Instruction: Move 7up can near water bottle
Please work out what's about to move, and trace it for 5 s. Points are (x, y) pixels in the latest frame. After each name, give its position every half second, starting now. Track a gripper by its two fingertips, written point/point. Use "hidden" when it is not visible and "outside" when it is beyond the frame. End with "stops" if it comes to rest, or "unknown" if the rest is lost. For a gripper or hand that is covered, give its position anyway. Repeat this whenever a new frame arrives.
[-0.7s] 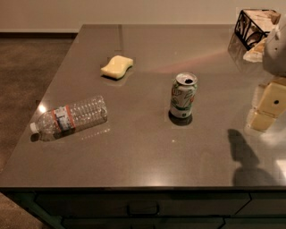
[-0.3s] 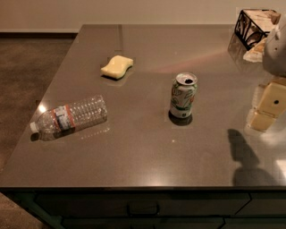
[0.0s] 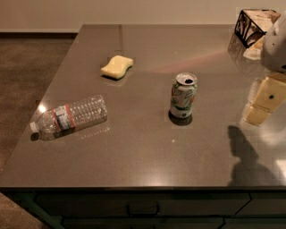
green and white 7up can: (183, 95) (183, 95) (183, 95) (183, 95) (183, 95) (183, 95) (183, 95) (182, 96) (179, 95) (172, 93) (159, 97)
robot gripper: (248, 125)/(245, 55) (230, 114)/(242, 54) (216, 108)/(234, 56) (204, 107)/(224, 61) (194, 110)/(213, 67) (187, 112)/(205, 69) (179, 112)/(195, 73) (172, 109)/(181, 82) (169, 102)/(172, 86) (162, 97)/(166, 84) (149, 101)/(152, 87)

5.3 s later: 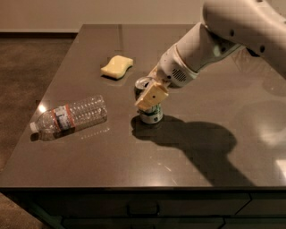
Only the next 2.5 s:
green and white 7up can: (149, 100) (135, 102) (127, 104) (123, 107) (121, 108) (120, 109)
robot gripper: (139, 105)/(142, 91) (125, 107)/(129, 92) (117, 109)/(121, 94) (112, 113)/(116, 96) (111, 116)/(116, 94) (110, 118)/(115, 93)

